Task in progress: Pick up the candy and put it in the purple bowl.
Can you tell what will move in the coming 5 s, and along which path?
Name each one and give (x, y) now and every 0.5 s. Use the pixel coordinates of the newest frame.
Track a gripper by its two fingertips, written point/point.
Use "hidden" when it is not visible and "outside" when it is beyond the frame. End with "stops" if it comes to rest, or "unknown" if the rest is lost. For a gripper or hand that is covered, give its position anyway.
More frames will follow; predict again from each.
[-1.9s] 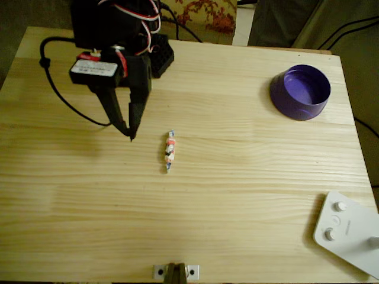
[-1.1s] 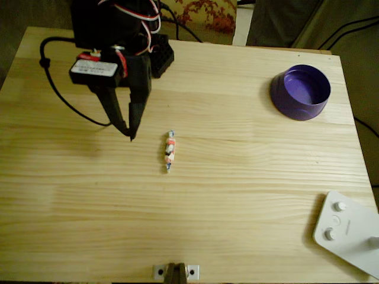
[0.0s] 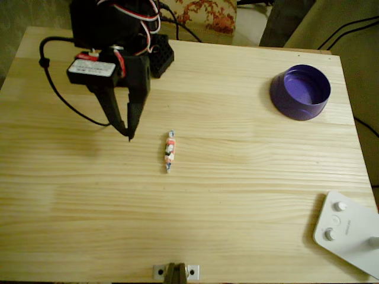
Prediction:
gripper: (130, 139)/(130, 139) (130, 139)/(130, 139) (130, 139)/(130, 139) (129, 139)/(129, 139) (123, 143)/(123, 143) (135, 136)/(135, 136) (167, 131)/(167, 131) (181, 126)/(141, 127) (184, 140)/(144, 135) (197, 139)/(158, 132) (185, 149)/(149, 139)

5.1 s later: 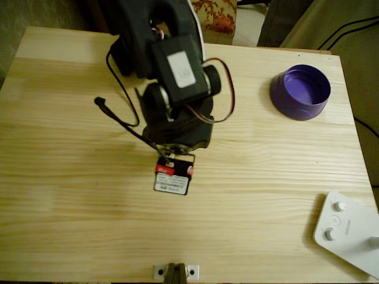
wrapped candy: hidden hidden (170, 151) (170, 151) (170, 151) (170, 152) (168, 152) (169, 159) (198, 88) hidden hidden
gripper: (185, 149)/(149, 138) (187, 150)/(153, 141) (181, 155)/(155, 147) (163, 165)/(142, 157) (174, 152)/(156, 147) (178, 151)/(170, 149) (171, 154)/(165, 152) (179, 154)/(169, 151) (211, 90)/(199, 93) outside/(286, 4) outside

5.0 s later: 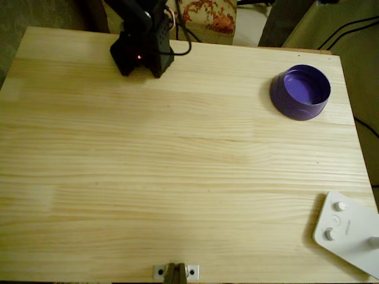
wrapped candy: hidden (352, 14) (338, 63) (322, 78) (306, 94) (303, 97) stops
gripper: outside (342, 17)/(340, 24) (330, 61)/(329, 67) (317, 72)/(316, 77) (313, 74)/(310, 87) (316, 69)/(314, 73) (276, 79)/(276, 79) (166, 112)/(166, 112) (131, 128)/(131, 128) (134, 136)/(134, 136) (134, 136)/(134, 136)

